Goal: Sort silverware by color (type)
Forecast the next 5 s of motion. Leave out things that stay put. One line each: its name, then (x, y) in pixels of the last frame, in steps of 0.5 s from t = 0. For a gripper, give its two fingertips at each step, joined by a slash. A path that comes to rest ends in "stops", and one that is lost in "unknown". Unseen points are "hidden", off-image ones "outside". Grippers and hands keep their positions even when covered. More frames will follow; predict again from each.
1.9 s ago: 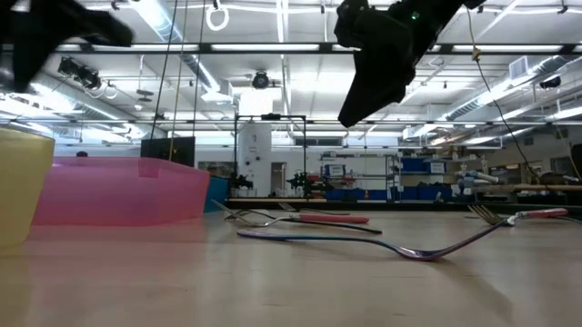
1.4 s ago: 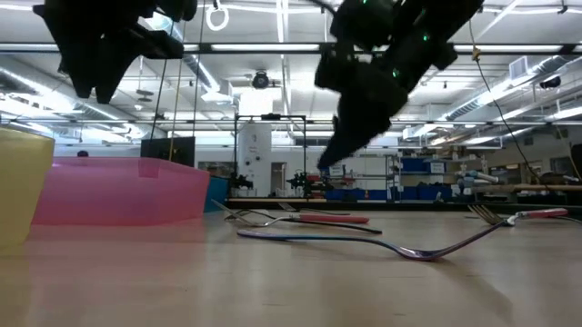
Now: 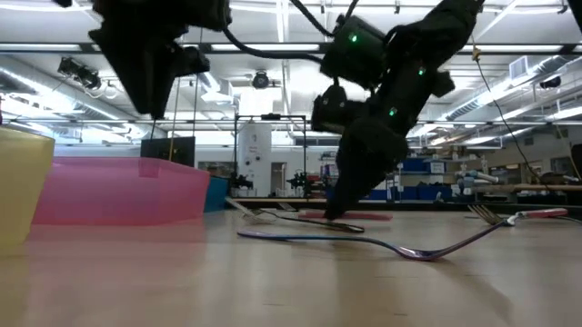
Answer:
red-handled fork: (309, 213) (323, 146) (350, 104) (361, 88) (350, 79) (341, 68) (338, 62) (336, 53) (335, 55) (333, 59) (326, 73)
robot's left gripper: (157, 119)/(146, 115) (184, 144)/(176, 142) (249, 144)/(247, 143) (293, 120)/(294, 119) (314, 91)/(319, 89) (327, 56)/(333, 48) (328, 57)/(334, 49) (326, 60)/(331, 51) (330, 49)/(334, 40) (327, 52)/(329, 47) (327, 59)/(328, 58)
robot's right gripper: (324, 214)/(324, 214) (336, 145)/(337, 145) (363, 105)/(366, 104) (372, 95)/(375, 95) (356, 85)/(359, 84) (348, 73)/(351, 72) (345, 66)/(348, 66) (340, 58)/(343, 57) (342, 62)/(345, 62) (339, 62)/(342, 62) (338, 62)/(339, 61)

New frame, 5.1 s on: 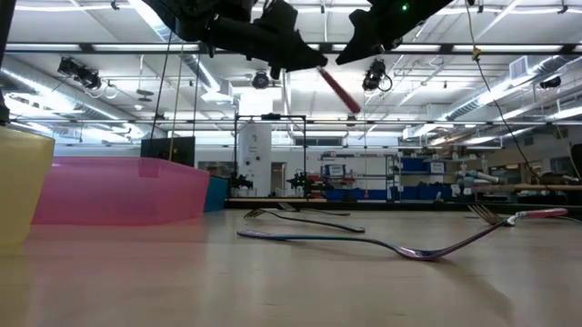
red-handled fork: (326, 74) (257, 107) (186, 135) hidden hidden hidden hidden hidden hidden hidden hidden
robot's left gripper: (325, 62)/(325, 61) (264, 92)/(265, 92) (193, 138)/(194, 139) (156, 160)/(156, 161) (160, 169)/(160, 171) (175, 165)/(175, 170) (175, 143)/(176, 146) (165, 134)/(165, 136) (167, 126)/(163, 128) (176, 111)/(170, 110) (180, 88)/(171, 83)
robot's right gripper: (338, 62)/(340, 62) (339, 66)/(341, 66) (343, 75)/(345, 75) (345, 79)/(347, 78) (343, 76)/(346, 76) (344, 77)/(346, 77) (341, 80)/(343, 80) (338, 87)/(339, 88) (330, 66)/(330, 68) (336, 41)/(335, 46) (307, 35)/(304, 40)

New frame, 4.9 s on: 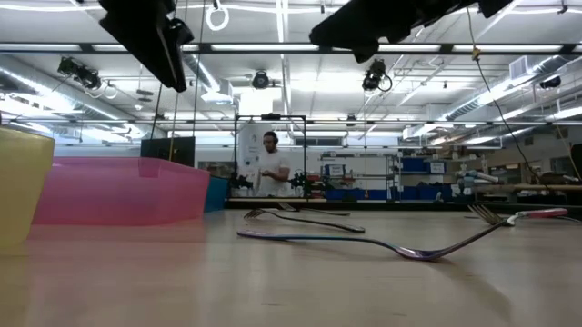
iridescent metal fork: hidden hidden hidden hidden hidden hidden hidden hidden (578, 253) (526, 193) (460, 118)
robot's left gripper: (183, 90)/(174, 86) (177, 84)/(166, 78) (179, 82)/(168, 77) (177, 82)/(165, 77) (178, 82)/(165, 77) (186, 77)/(174, 72) (186, 77)/(174, 71) (186, 77)/(175, 71) (187, 76)/(175, 70) (188, 76)/(176, 71) (222, 88)/(217, 85)
robot's right gripper: (312, 37)/(310, 41) (327, 80)/(323, 87) (413, 108)/(407, 119) (535, 139)/(540, 156) outside outside outside outside outside outside (505, 132)/(504, 133)

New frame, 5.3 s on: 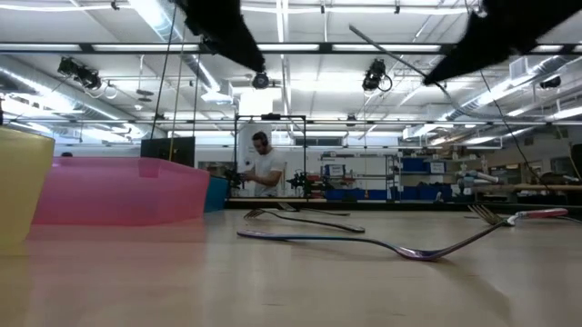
iridescent metal fork: (420, 74) (372, 28) (349, 15) (338, 18) (331, 20) (324, 27) (305, 47) (226, 62) (117, 136) (101, 159) hidden
robot's left gripper: (262, 70)/(262, 64) (305, 31)/(310, 23) (316, 6)/outside (316, 3)/outside outside (319, 2)/(319, 2) (304, 27)/(304, 27) (231, 56)/(231, 56) (129, 132)/(129, 132) (107, 158)/(106, 158) (121, 159)/(116, 159)
robot's right gripper: (423, 85)/(424, 85) (364, 24)/(365, 24) (339, 8)/(340, 8) (330, 14)/(331, 14) (327, 19)/(328, 19) (325, 20)/(326, 20) (326, 23)/(331, 22) (338, 42)/(343, 39) stops

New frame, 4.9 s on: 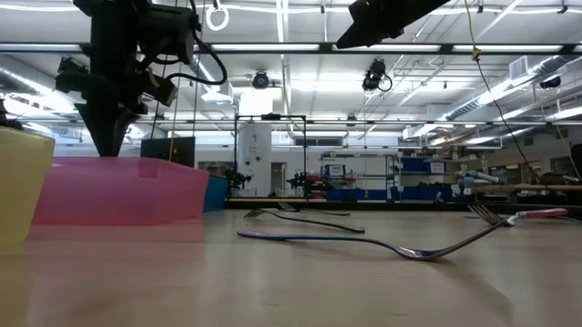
dark metal fork: (304, 221) (304, 221) (304, 221) (304, 221) (305, 221) (306, 221) (307, 221) (286, 187) (268, 160) hidden hidden
robot's left gripper: (113, 158)/(107, 159) (169, 154)/(167, 153) (225, 124)/(221, 123) (280, 139)/(275, 142) (296, 188)/(288, 190) (295, 213)/(285, 214) (290, 233)/(284, 235) (286, 222)/(285, 222) (259, 145)/(258, 145) (145, 92)/(144, 91) outside
robot's right gripper: (338, 45)/(344, 43) (327, 44)/(332, 45) (328, 59)/(332, 61) (330, 69)/(334, 70) (332, 75)/(335, 76) (332, 76)/(335, 78) (332, 76)/(335, 81) (342, 75)/(345, 81) (345, 71)/(347, 77) (347, 74)/(349, 80) (347, 79)/(349, 84)

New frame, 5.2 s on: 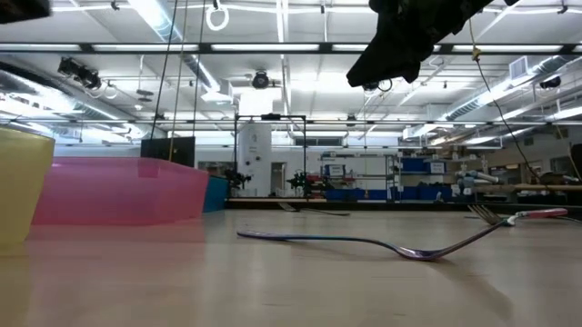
red-handled fork: (518, 215) (518, 215) (518, 215) (518, 215) (518, 215) (518, 215) (516, 215) (506, 215) (494, 215) stops
robot's left gripper: outside outside outside outside outside (18, 65)/outside (176, 101)/(167, 97) (196, 112)/(191, 109) (196, 112)/(191, 110) (200, 110)/(194, 108) (200, 110)/(194, 108)
robot's right gripper: (347, 79)/(349, 84) (345, 76)/(348, 82) (358, 82)/(362, 89) (392, 115)/(394, 118) (481, 157)/(480, 155) (543, 205)/(537, 201) (532, 215)/(525, 210) (515, 216)/(509, 212) (504, 217)/(496, 213) (485, 215)/(483, 213) (463, 191)/(460, 192)

